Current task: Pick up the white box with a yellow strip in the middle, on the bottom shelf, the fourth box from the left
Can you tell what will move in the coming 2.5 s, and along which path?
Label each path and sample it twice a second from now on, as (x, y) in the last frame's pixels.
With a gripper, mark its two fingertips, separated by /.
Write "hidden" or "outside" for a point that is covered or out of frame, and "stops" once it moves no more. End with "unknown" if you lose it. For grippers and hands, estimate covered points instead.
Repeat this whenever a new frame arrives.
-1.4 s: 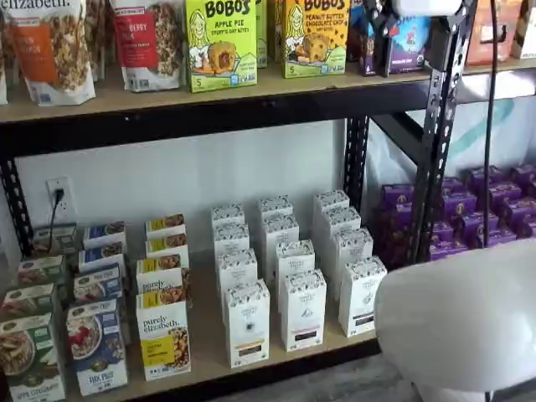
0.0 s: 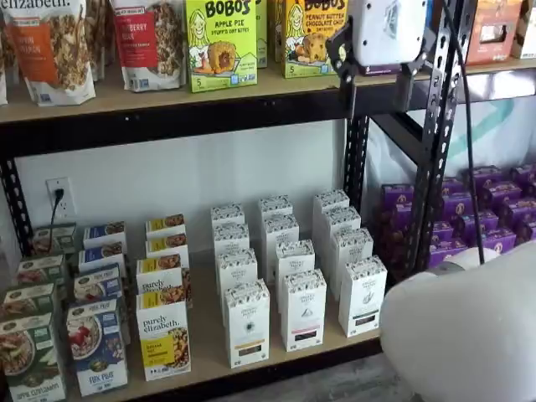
gripper: (347, 111)/(397, 105) (327, 135)/(375, 128) (309, 158)/(355, 150) (290, 193)/(333, 186) (277, 215)/(316, 207) (266, 240)/(303, 233)

